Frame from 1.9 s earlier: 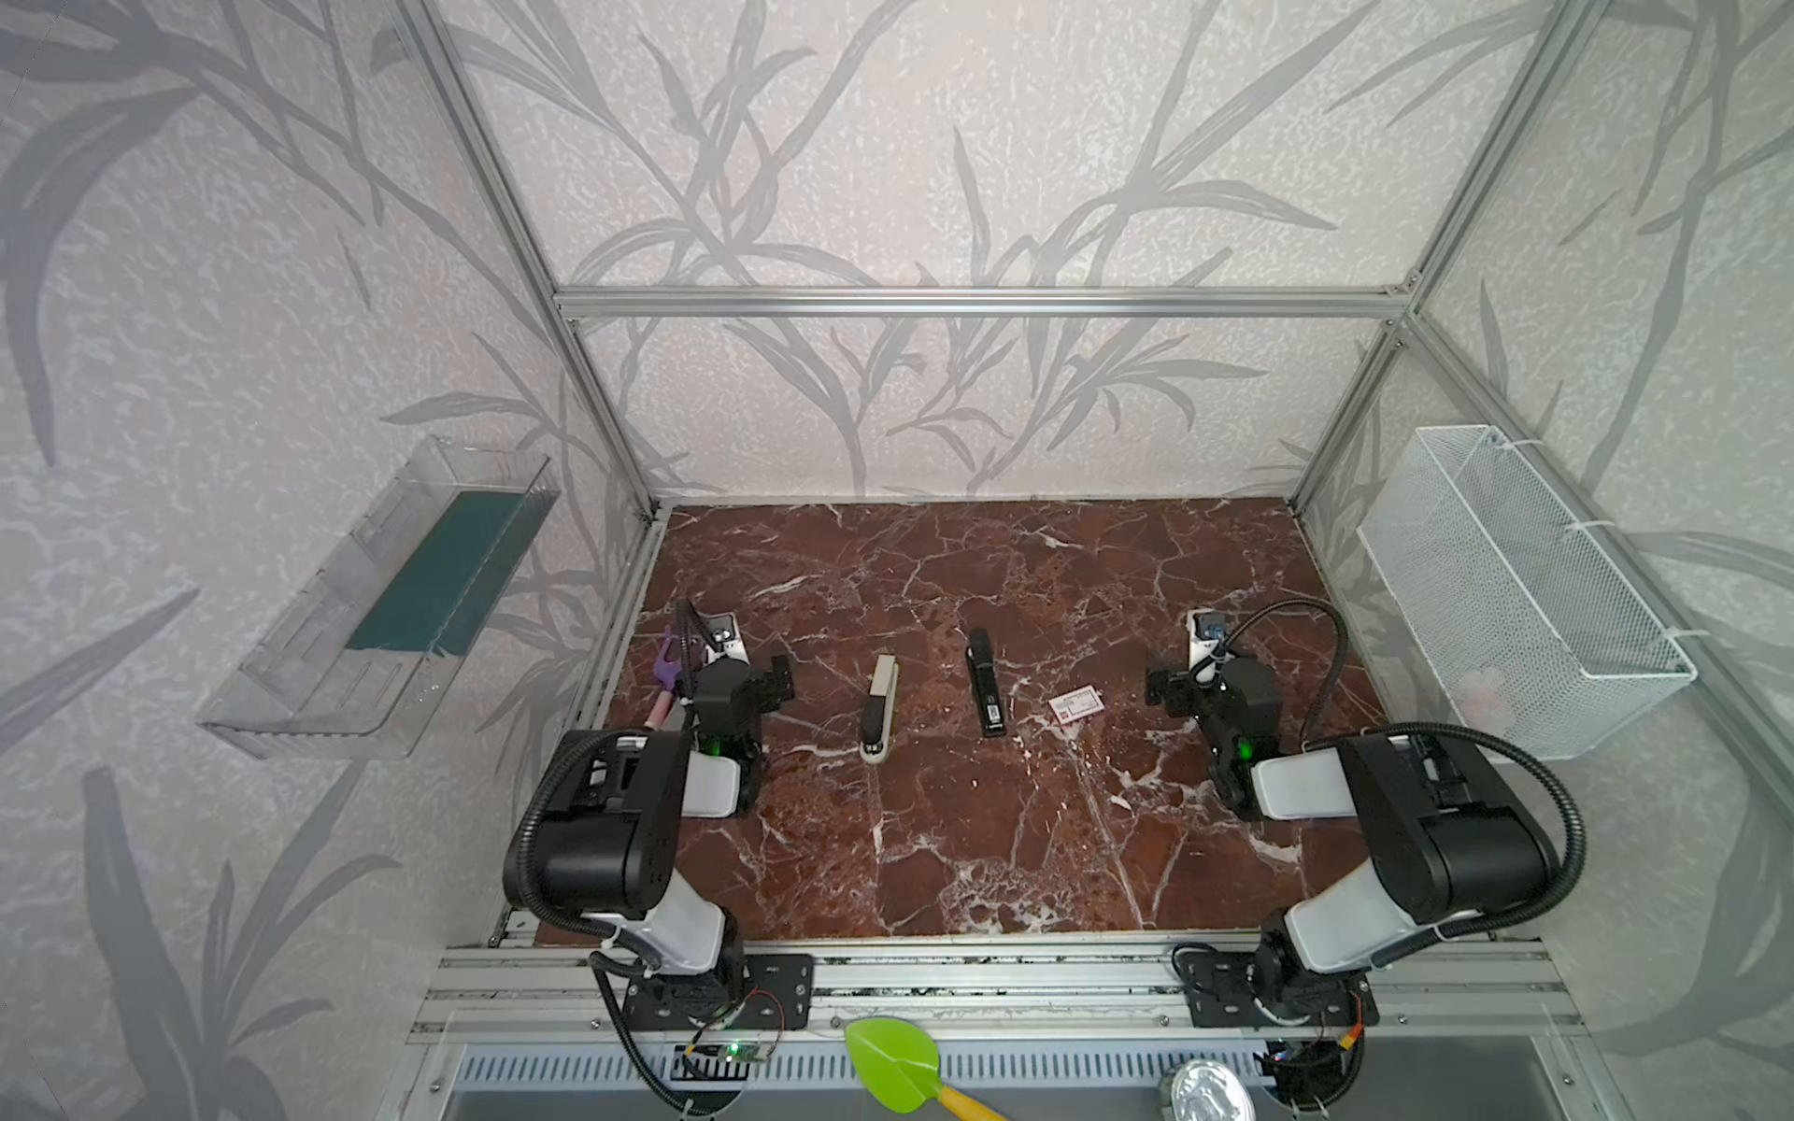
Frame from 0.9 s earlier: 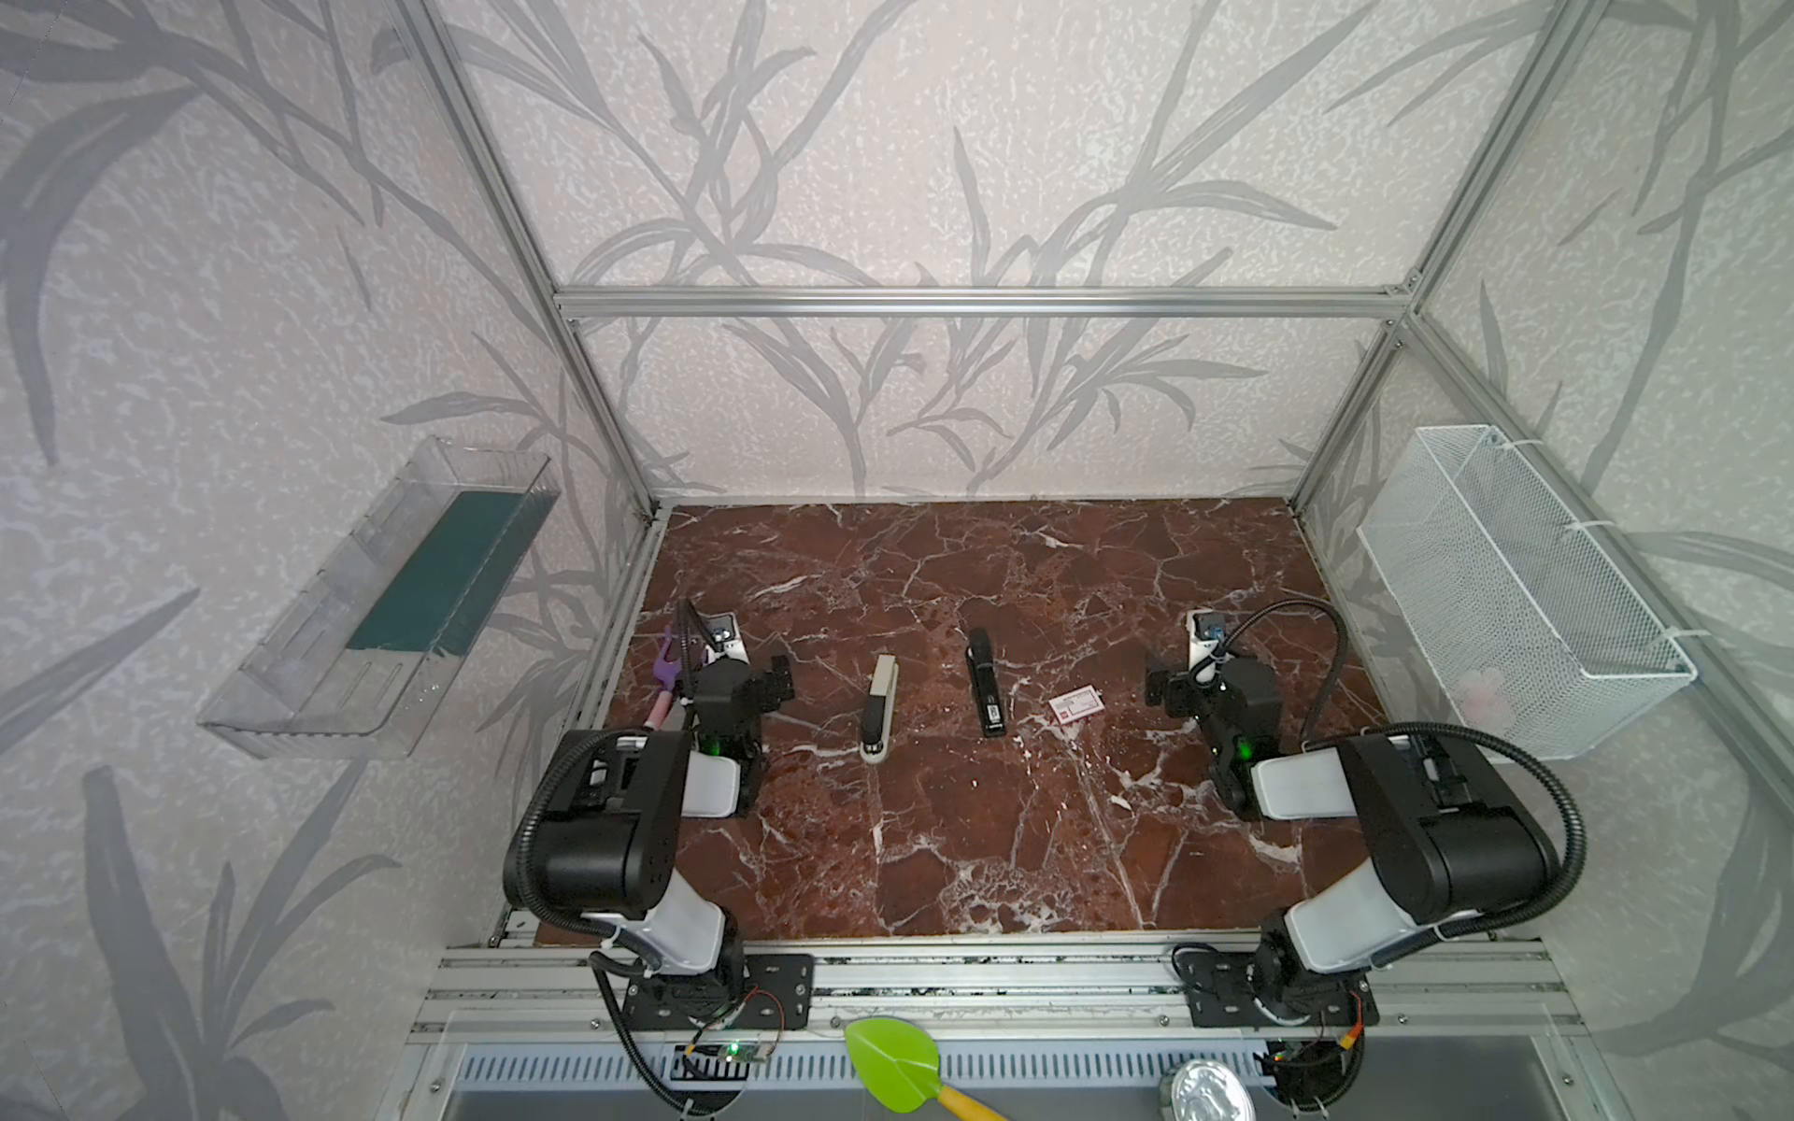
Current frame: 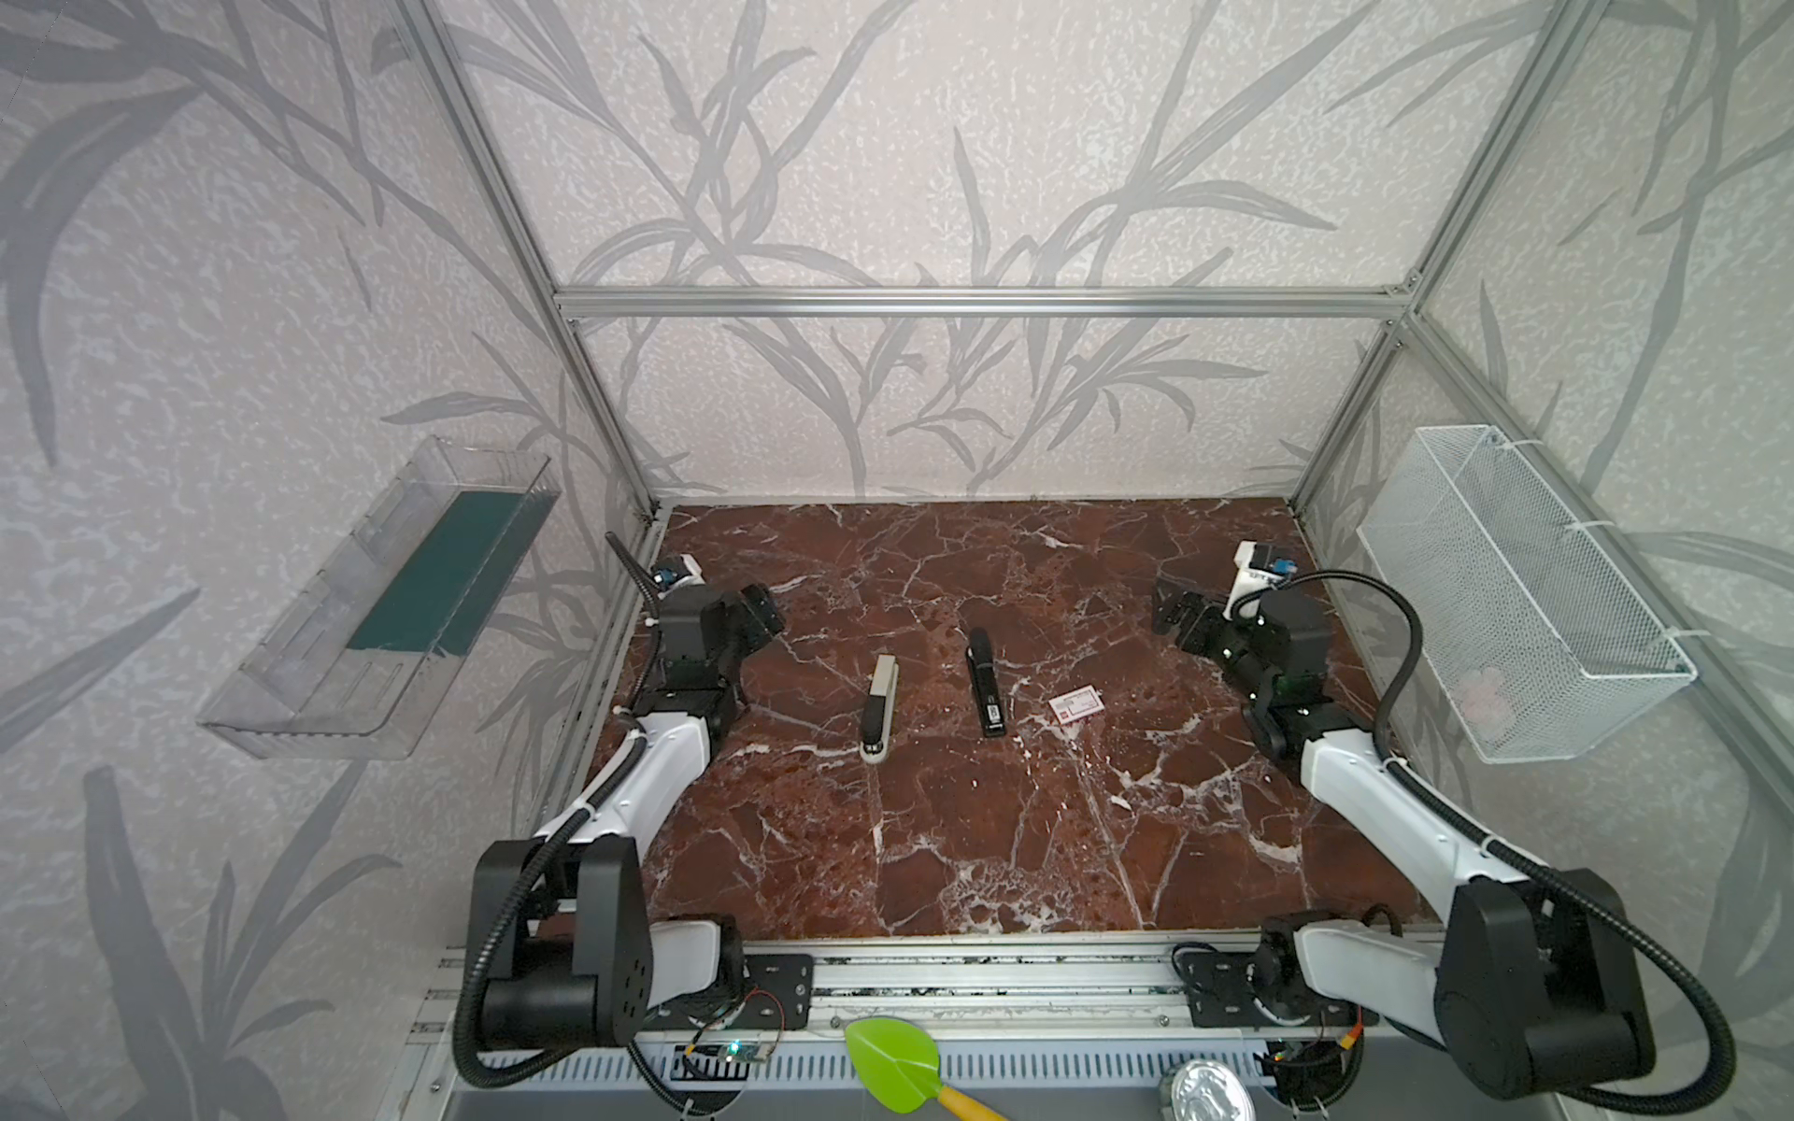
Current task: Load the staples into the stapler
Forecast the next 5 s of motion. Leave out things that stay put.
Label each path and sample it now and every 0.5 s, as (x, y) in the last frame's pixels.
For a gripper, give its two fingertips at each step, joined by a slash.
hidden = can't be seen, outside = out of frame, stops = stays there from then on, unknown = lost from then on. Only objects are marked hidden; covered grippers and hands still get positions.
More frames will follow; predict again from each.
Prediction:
black stapler: (984, 681) (984, 681) (984, 681) (984, 681) (986, 678) (986, 664) (980, 655) (974, 646) (973, 640) (979, 634) (963, 613)
left gripper: (782, 619)/(762, 589) (850, 651)/(837, 623) (868, 667)/(861, 641) (876, 670)/(870, 646) (881, 666)/(875, 646) (890, 630)/(881, 613) (908, 621)/(901, 605) (927, 613)/(921, 596) (937, 611)/(932, 596) (944, 604)/(940, 592) (907, 591)/(904, 578)
right gripper: (1152, 622)/(1163, 589) (1044, 617)/(1048, 588) (980, 628)/(999, 628) (963, 649)/(991, 649) (961, 657)/(989, 651) (959, 636)/(981, 627) (959, 626)/(978, 615) (959, 616)/(976, 602) (961, 609)/(978, 595) (973, 608)/(985, 592) (989, 592)/(998, 573)

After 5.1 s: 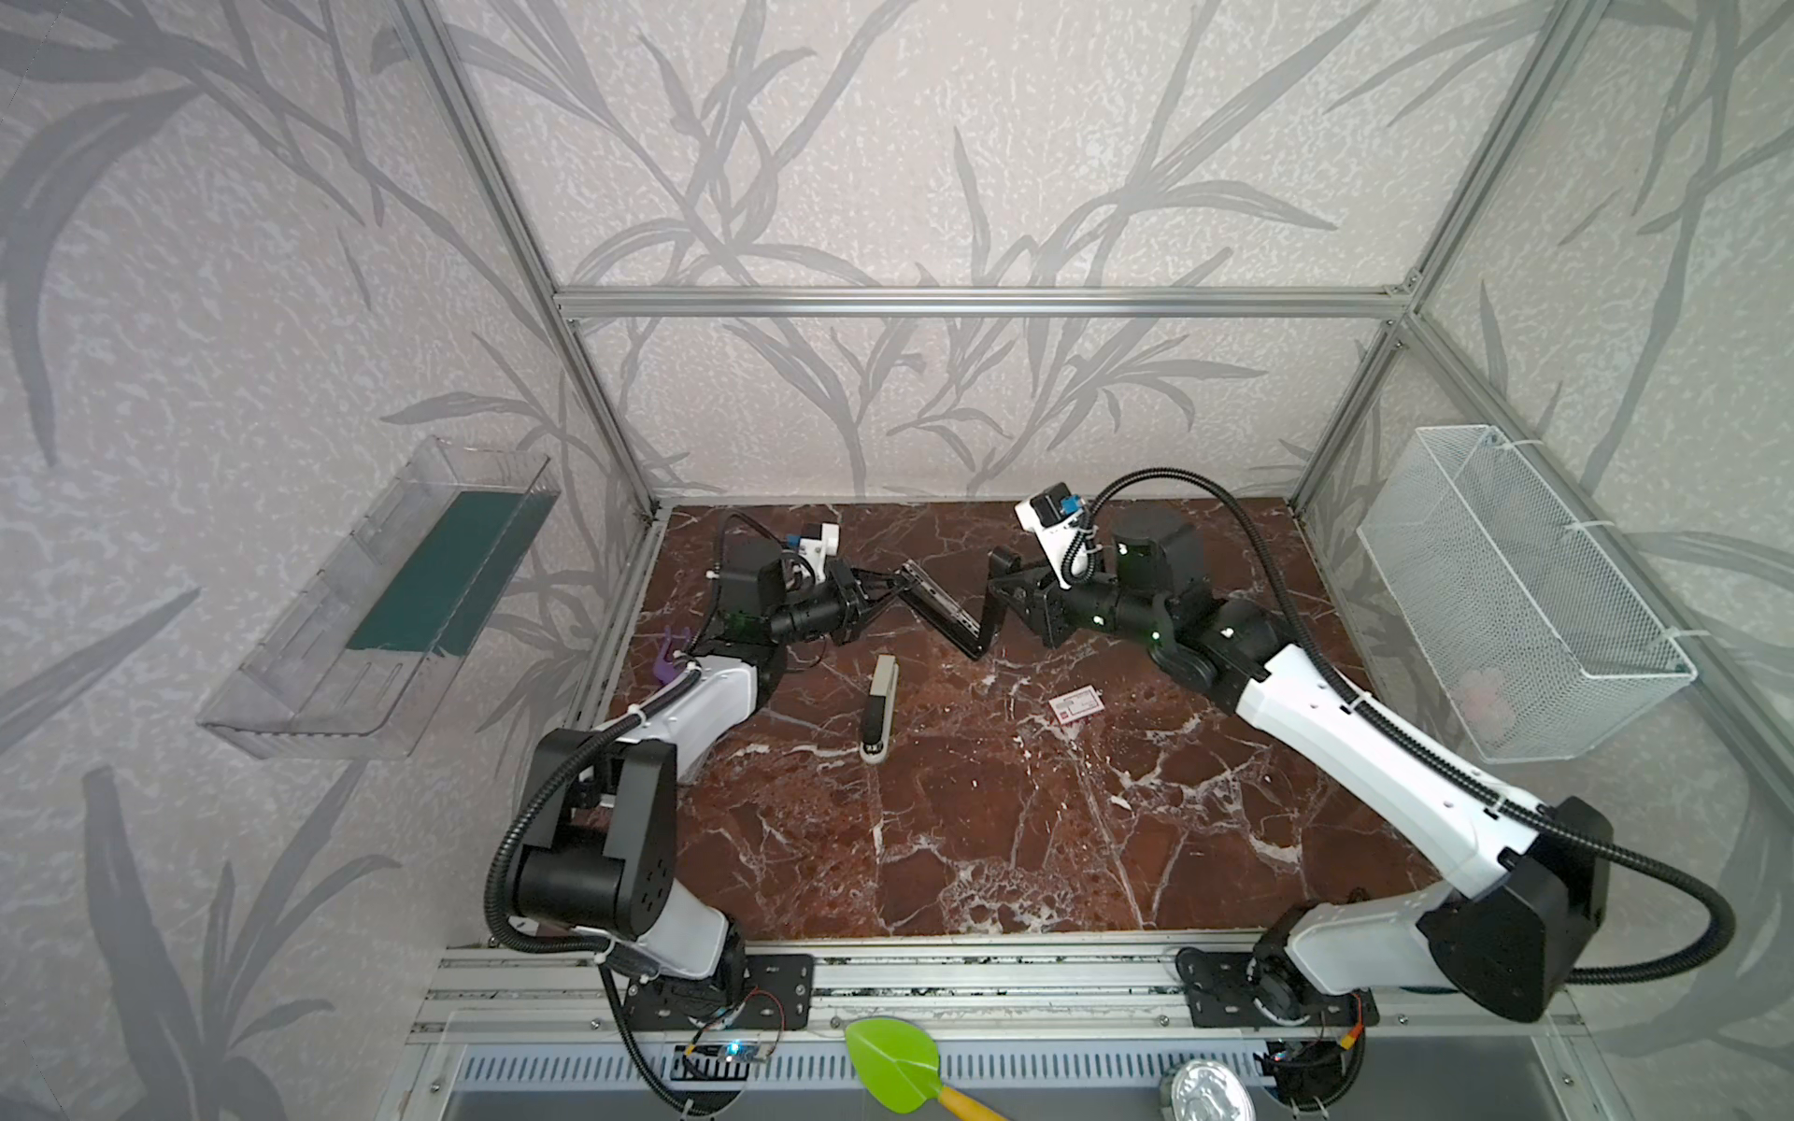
black stapler: (959, 608) (947, 597) (967, 597) (928, 563) (964, 597) (981, 613) (987, 617) (985, 625) (982, 624) (970, 621) (958, 624)
left gripper: (897, 589)/(894, 575) (875, 575)/(869, 563) (869, 558)/(863, 546) (835, 544)/(827, 532) (873, 566)/(867, 554) (892, 576)/(886, 563) (897, 577)/(891, 563) (899, 579)/(893, 563) (883, 594)/(882, 572) (869, 608)/(870, 586) (863, 619)/(862, 599)
right gripper: (992, 589)/(1001, 569) (1015, 603)/(1029, 583) (1040, 647)/(1057, 631) (1060, 656)/(1093, 642) (995, 610)/(1021, 594) (964, 590)/(985, 576) (953, 589)/(973, 577) (955, 597)/(973, 583) (953, 601)/(971, 589) (942, 603)/(961, 591) (932, 607)/(952, 596)

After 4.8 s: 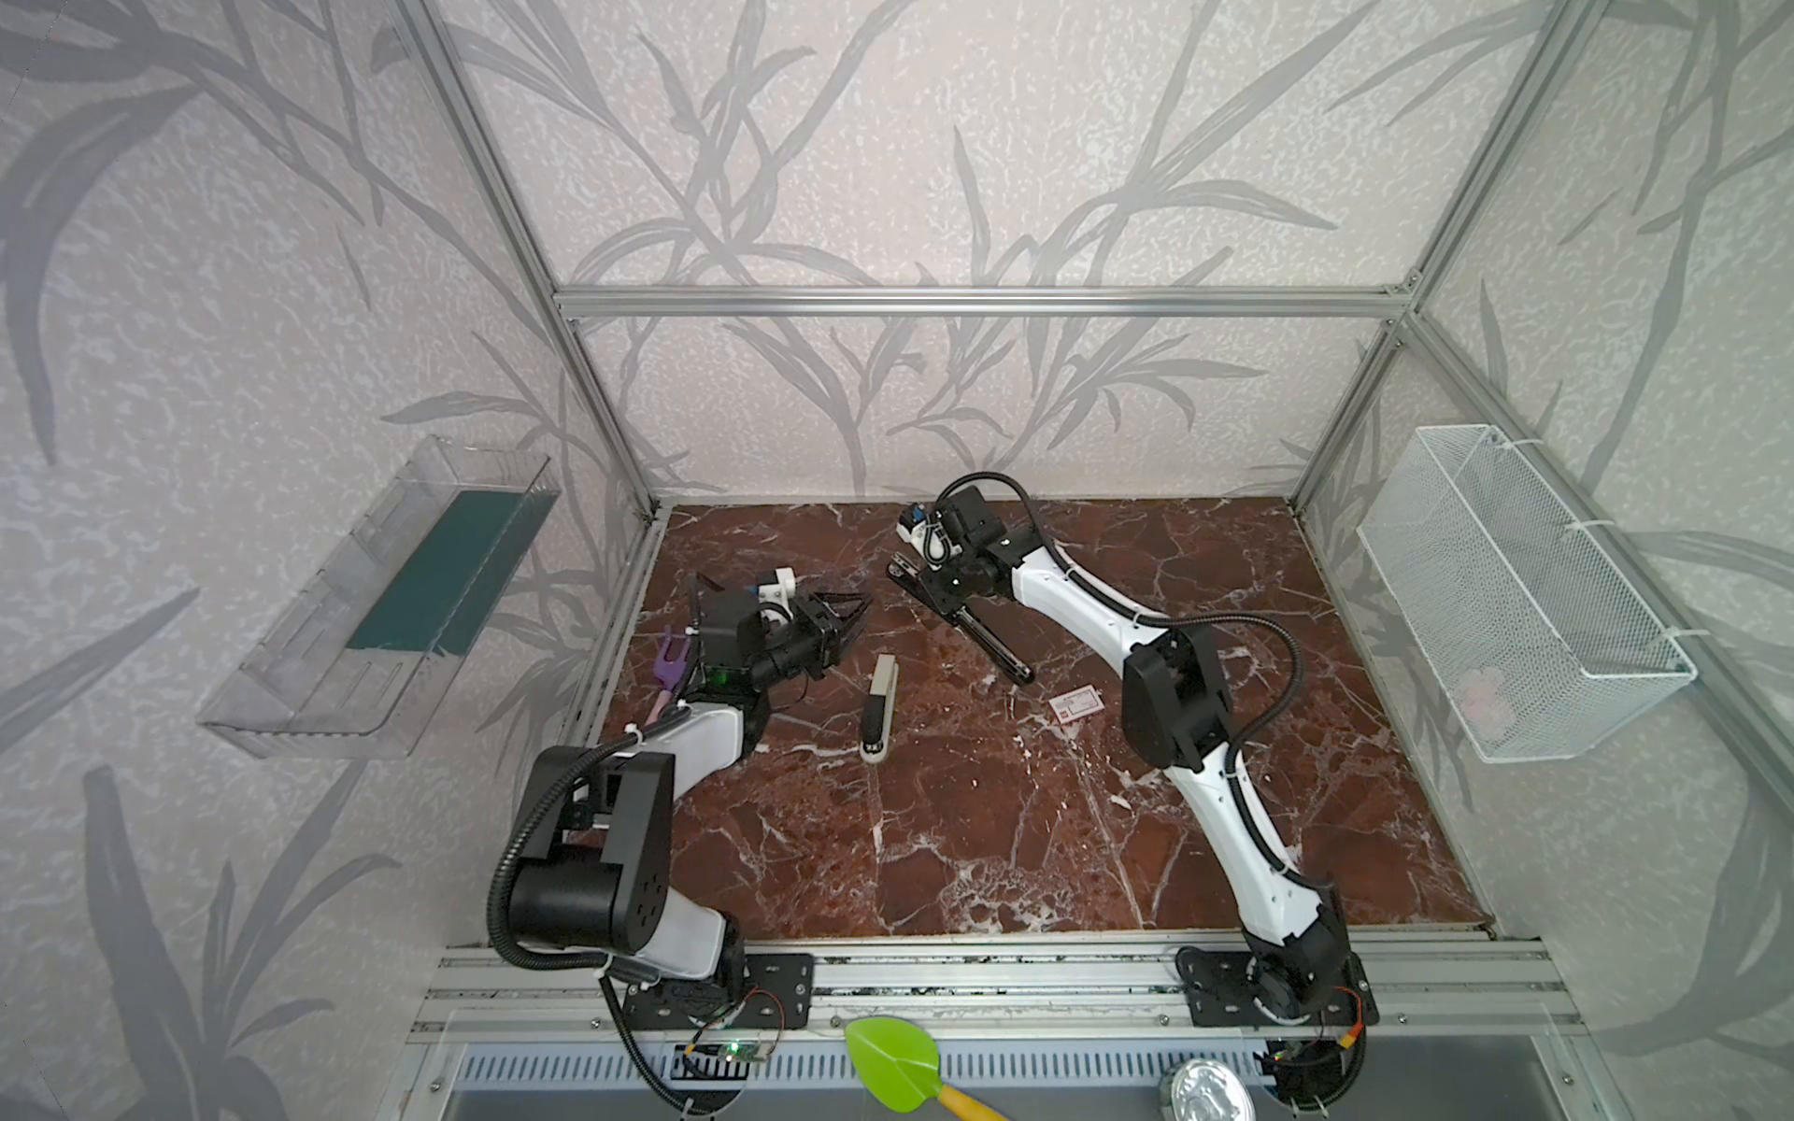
beige and black stapler: (877, 706) (877, 706) (877, 706) (886, 711) (897, 716) (906, 721) (907, 722) (908, 723) (911, 723) (914, 731) (942, 707)
left gripper: (866, 614)/(866, 594) (858, 626)/(856, 607) (851, 639)/(846, 620) (873, 656)/(875, 638) (902, 675)/(914, 657) (916, 694)/(934, 677) (870, 718)/(880, 699) (824, 743)/(827, 720) (818, 743)/(821, 720) (818, 743)/(821, 723) (859, 704)/(860, 683)
right gripper: (933, 603)/(953, 591) (931, 613)/(950, 603) (928, 623)/(948, 614) (947, 644)/(966, 632) (971, 668)/(988, 651) (981, 689)/(999, 672) (938, 703)/(960, 696) (894, 717)/(922, 720) (877, 731)/(908, 737) (883, 731)/(911, 723) (919, 699)/(942, 686)

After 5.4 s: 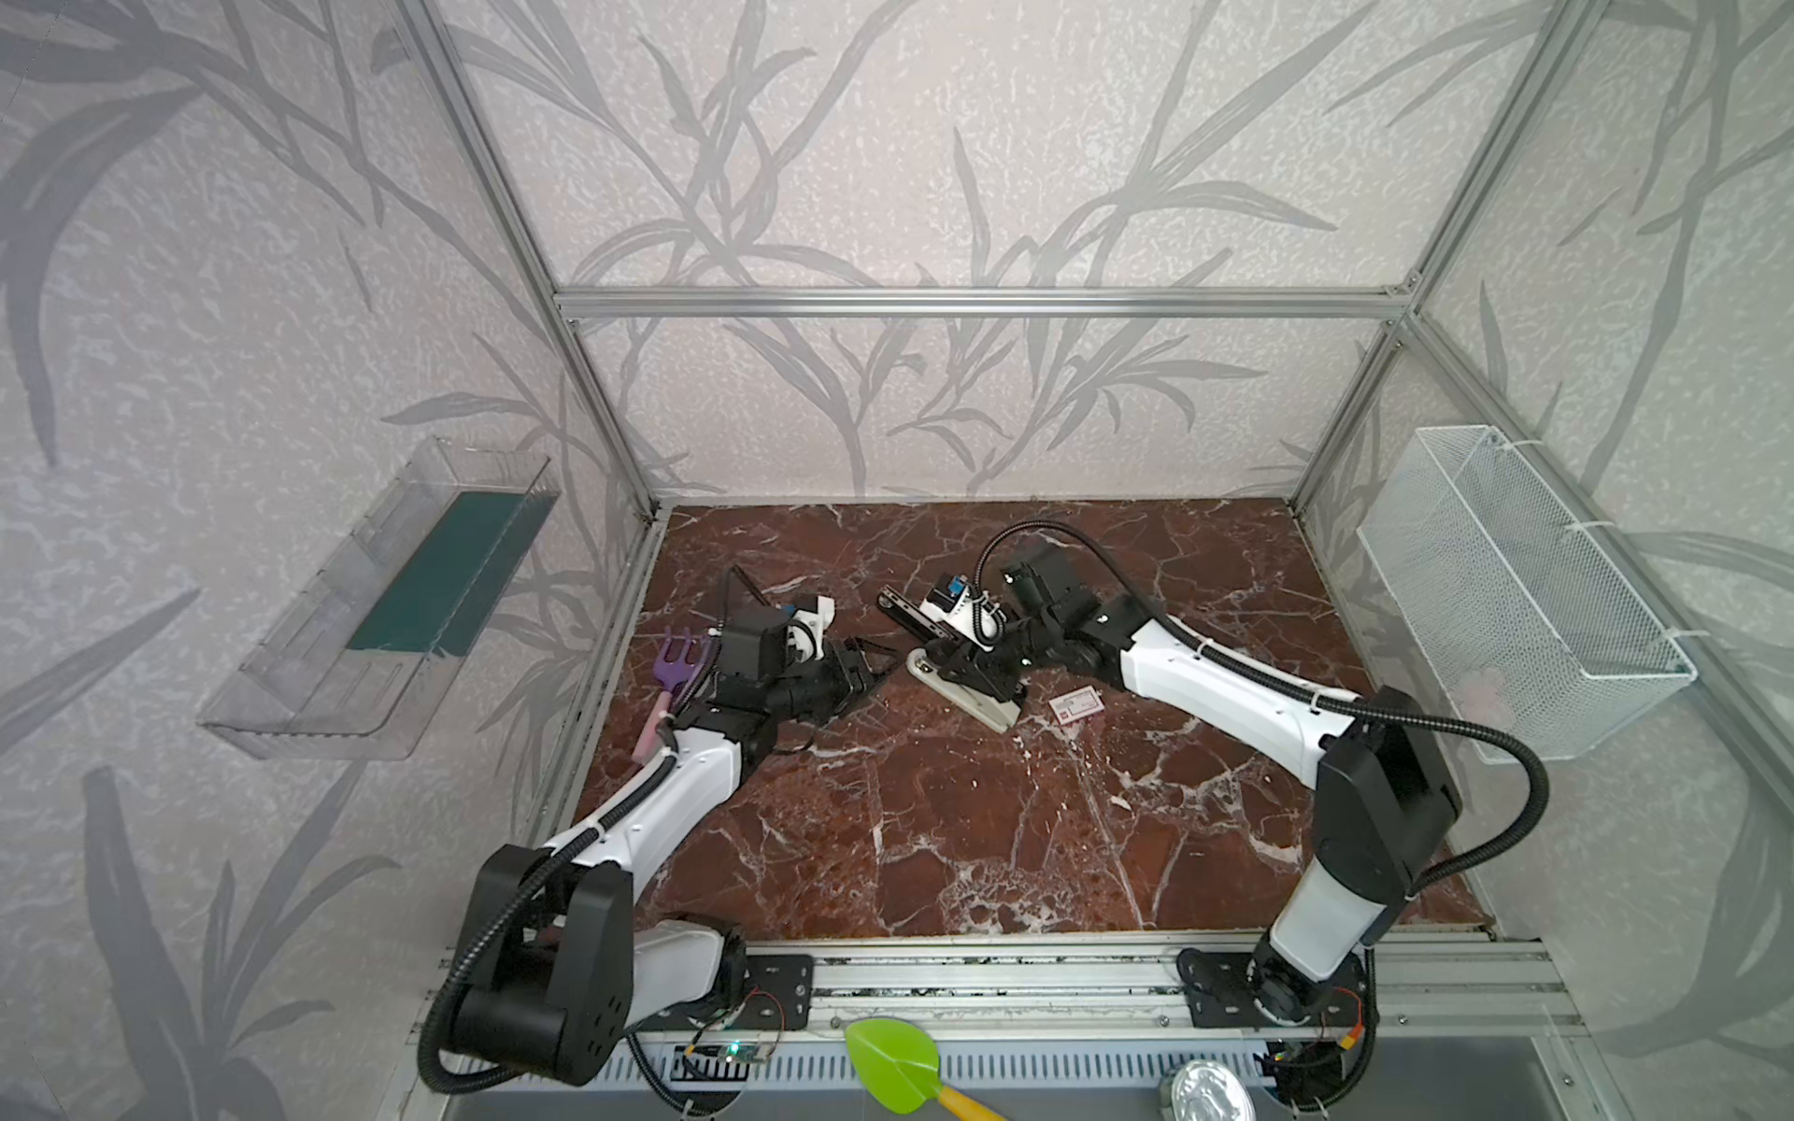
beige and black stapler: (964, 687) (963, 685) (961, 683) (962, 676) (963, 668) (964, 660) (966, 655) (967, 650) (963, 646) (930, 633) (935, 646)
left gripper: (891, 673)/(891, 650) (909, 665)/(908, 649) (915, 663)/(913, 648) (906, 654)/(904, 640) (888, 641)/(887, 627) (870, 628)/(870, 614) (864, 621)/(864, 607) (861, 617)/(861, 603) (857, 612)/(857, 598) stops
right gripper: (947, 673)/(967, 656) (945, 670)/(964, 655) (955, 666)/(973, 651) (979, 670)/(996, 653) (1009, 680)/(1026, 662) (1040, 690)/(1056, 671) (1046, 688)/(1064, 669) (1046, 684)/(1065, 664) (1048, 674)/(1077, 653) (1051, 632)/(1079, 612) (982, 643)/(1003, 625)

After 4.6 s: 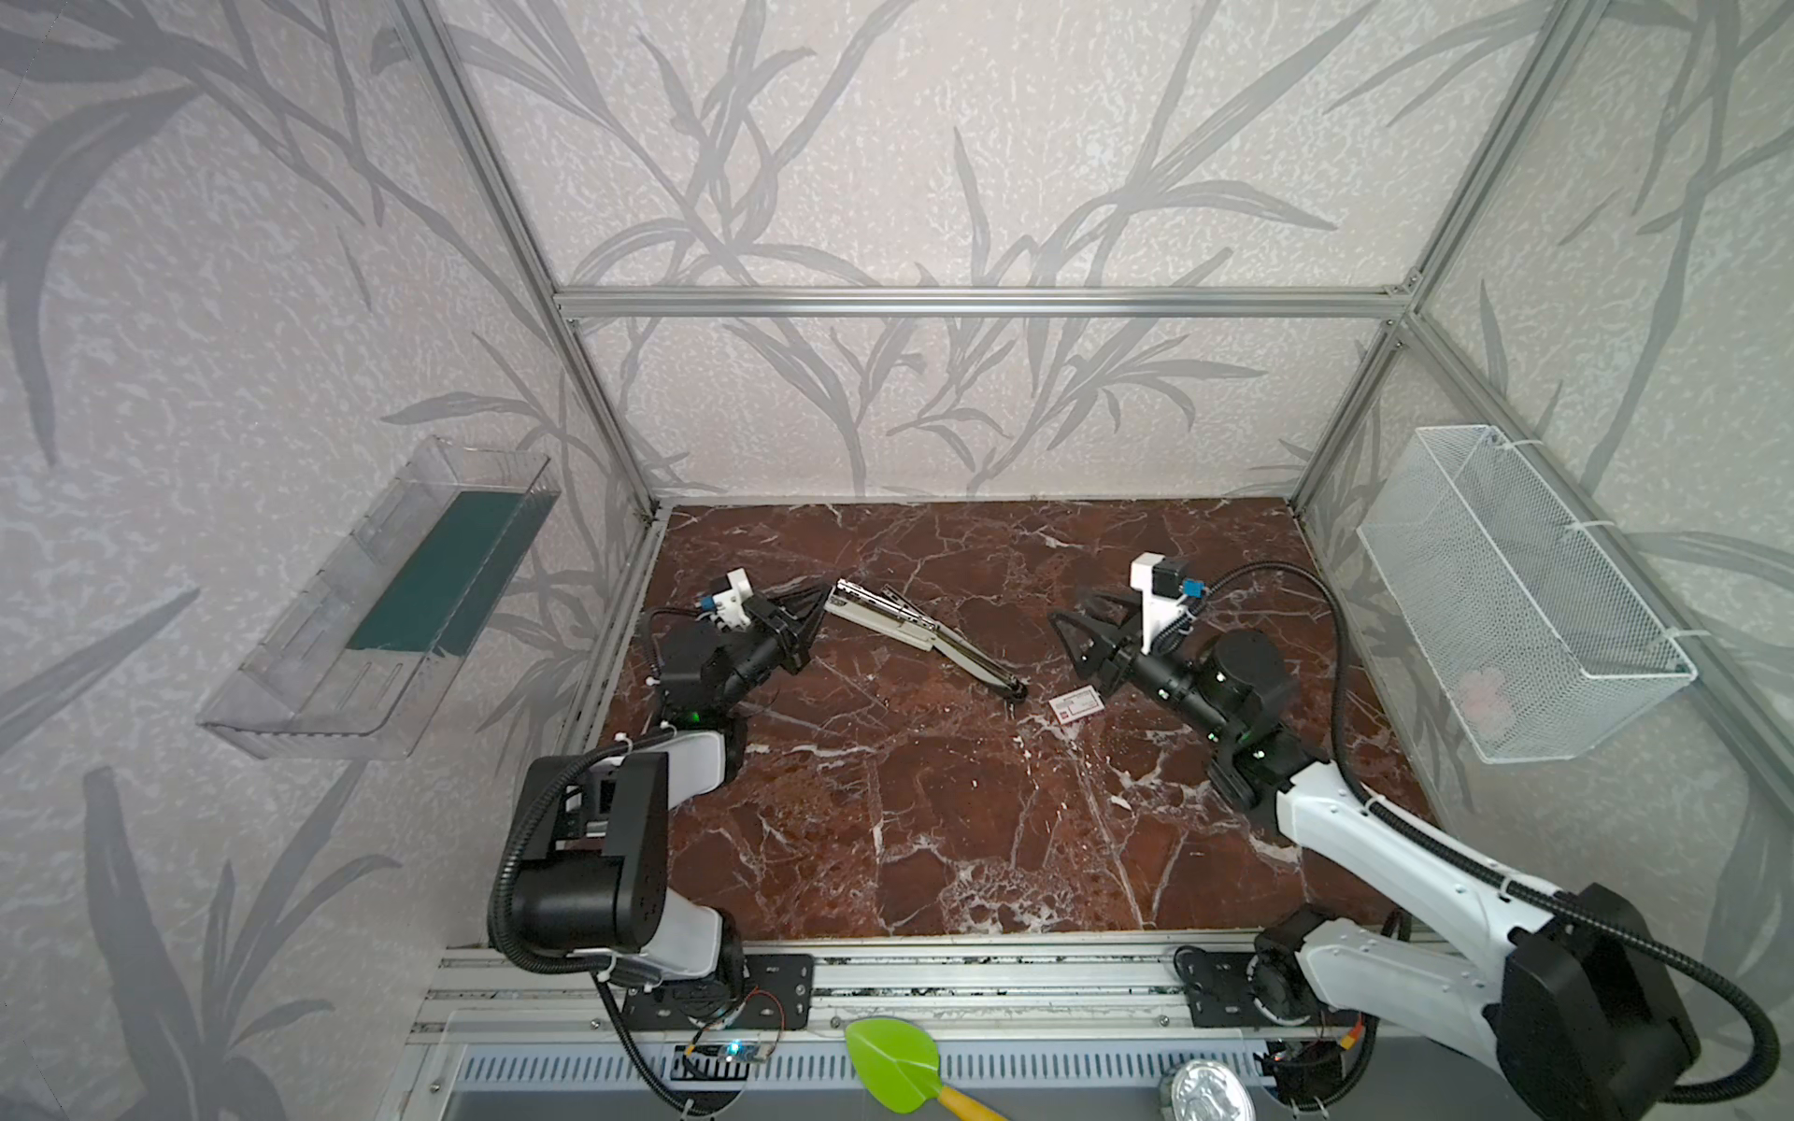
beige and black stapler: (922, 631) (939, 649) (946, 655) (947, 661) (949, 671) (930, 679) (889, 689) (880, 701) stops
left gripper: (833, 597)/(833, 583) (849, 609)/(846, 595) (854, 613)/(851, 599) (855, 614)/(854, 600) (842, 626)/(837, 601) (809, 648)/(804, 621) (789, 667)/(790, 642) (788, 674)/(790, 649) (846, 672)/(850, 646) (919, 667)/(925, 642) (959, 681)/(964, 659)
right gripper: (1051, 622)/(1079, 603) (965, 648)/(983, 631) (921, 640)/(942, 625) (908, 635)/(931, 621) (905, 641)/(927, 627) (882, 650)/(905, 637) (837, 666)/(860, 654) (825, 683)/(847, 672) (926, 670)/(944, 653) (1054, 650)/(1065, 625) (1048, 650)/(1068, 636)

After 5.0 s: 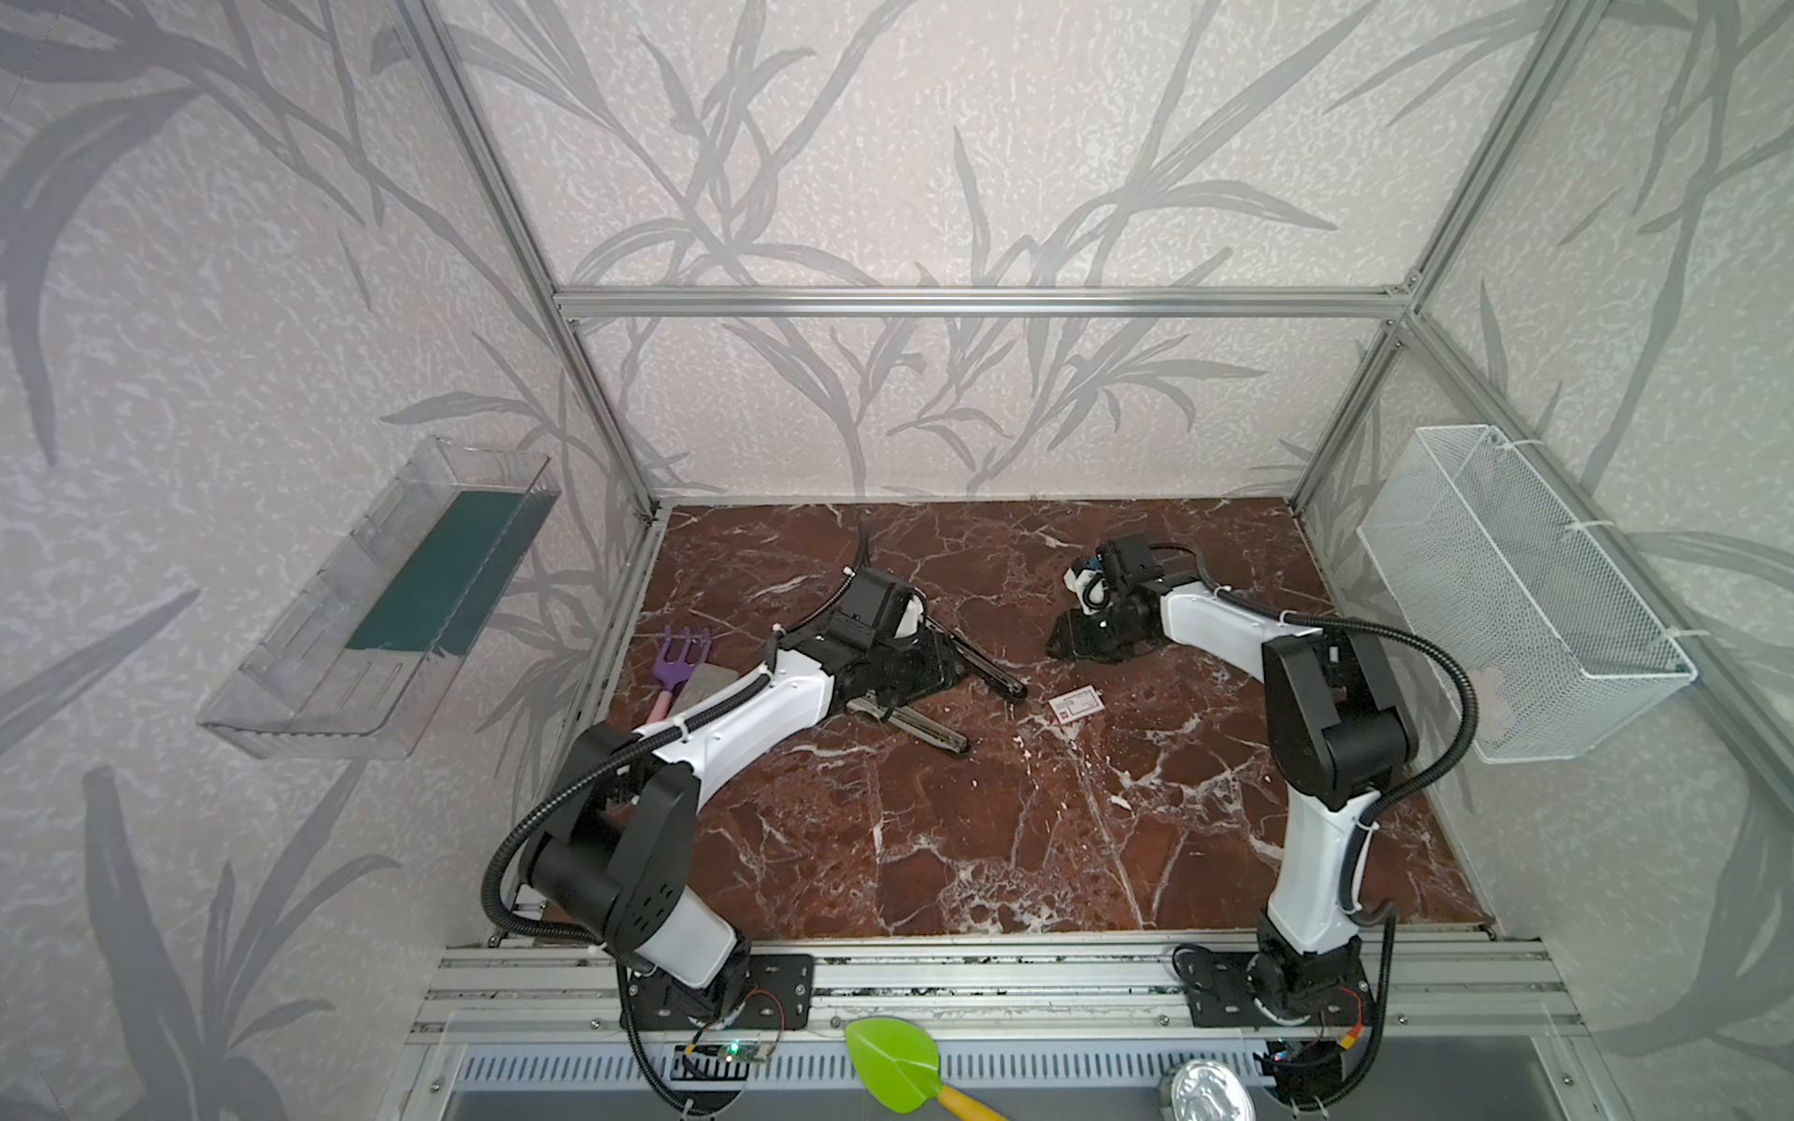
left gripper: (959, 681)/(964, 659) (995, 701)/(1009, 681) (1014, 703)/(1034, 687) (1043, 706)/(1065, 698) (1054, 715)/(1071, 706) (1054, 717)/(1068, 709) (1058, 715)/(1075, 709) stops
right gripper: (1048, 650)/(1068, 636) (1057, 684)/(1076, 675) (1090, 694)/(1108, 680) (1110, 715)/(1124, 695) (1104, 715)/(1118, 698) (1104, 719)/(1114, 702) (1100, 720)/(1108, 703) stops

